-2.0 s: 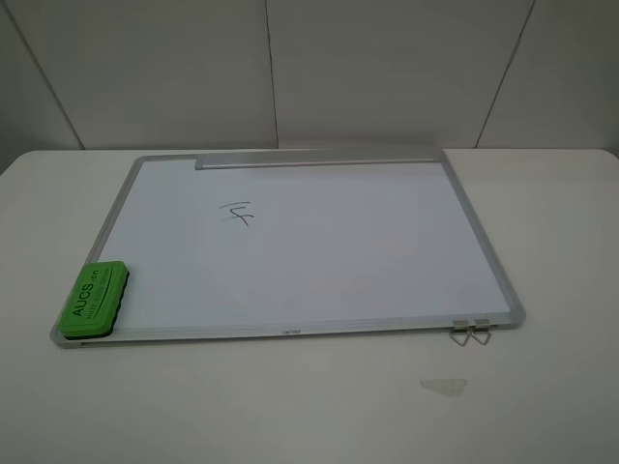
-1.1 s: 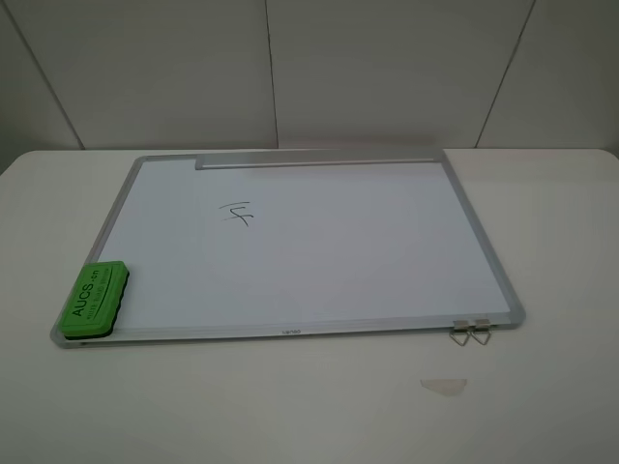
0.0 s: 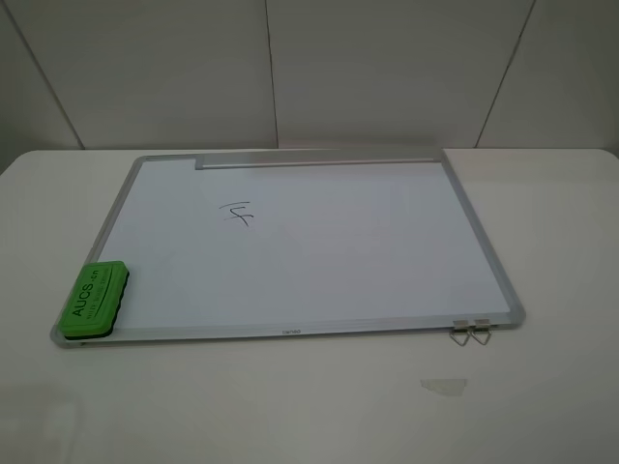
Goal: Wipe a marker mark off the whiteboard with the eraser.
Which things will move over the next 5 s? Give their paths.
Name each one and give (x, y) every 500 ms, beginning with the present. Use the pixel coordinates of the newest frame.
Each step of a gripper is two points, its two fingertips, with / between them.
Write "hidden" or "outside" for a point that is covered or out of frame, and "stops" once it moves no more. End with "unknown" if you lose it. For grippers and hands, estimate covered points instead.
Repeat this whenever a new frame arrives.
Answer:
green whiteboard eraser: (94, 300) (94, 300) (94, 300) (94, 300) (93, 300) (92, 300) (78, 257) (81, 192) (145, 182) (239, 207) (241, 211)
black robot gripper: outside (1, 254)/(45, 242) (28, 280)/(99, 264) (61, 302)/(125, 288) (67, 309)/(129, 297) (66, 309)/(123, 300) (53, 264)/(109, 259) (57, 196)/(110, 197) (124, 182)/(168, 190) (221, 202)/(257, 216) (223, 205)/(257, 223)

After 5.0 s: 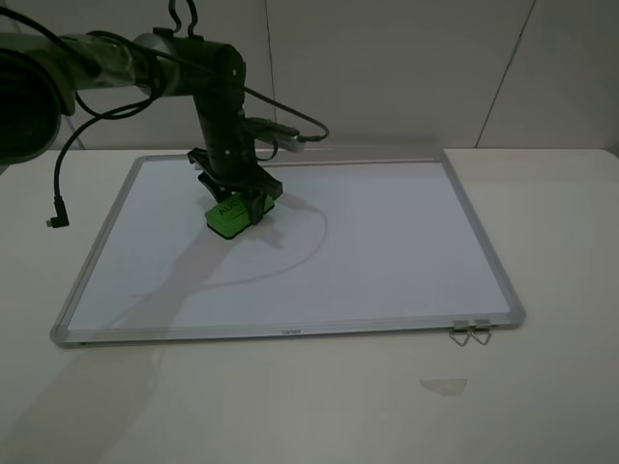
green whiteboard eraser: (241, 211) (239, 209) (195, 199) (233, 209) (271, 219) (272, 215) (274, 211) (276, 206) (250, 197) (224, 188) (260, 196)
black robot gripper: (222, 205)/(256, 223) (221, 204)/(254, 223) (180, 195)/(213, 209) (217, 203)/(250, 220) (253, 212)/(286, 232) (255, 208)/(288, 227) (257, 203)/(289, 222) (258, 199)/(291, 218) (233, 192)/(266, 208) (206, 184)/(239, 198) (243, 191)/(276, 206)

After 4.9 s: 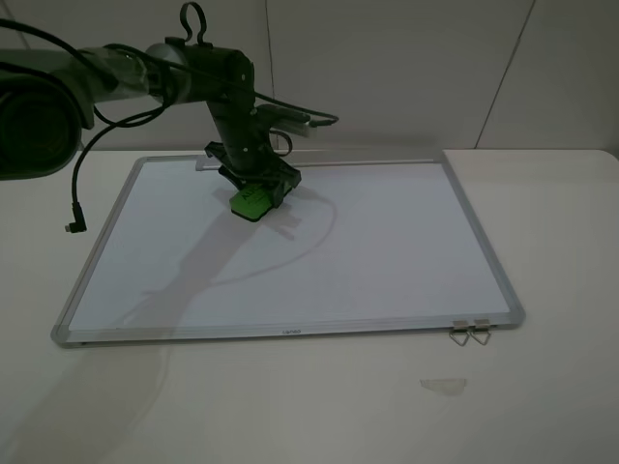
green whiteboard eraser: (261, 197) (254, 190) (231, 190) (198, 204) (139, 177) (86, 255) (86, 292) (92, 286) (96, 294) stops
black robot gripper: (244, 191)/(277, 207) (237, 186)/(270, 199) (214, 186)/(248, 198) (180, 203)/(218, 213) (114, 178)/(166, 186) (60, 259)/(119, 257) (59, 293)/(118, 292) (66, 287)/(123, 286) (69, 300)/(128, 297) (43, 301)/(85, 295) (3, 295)/(19, 288)

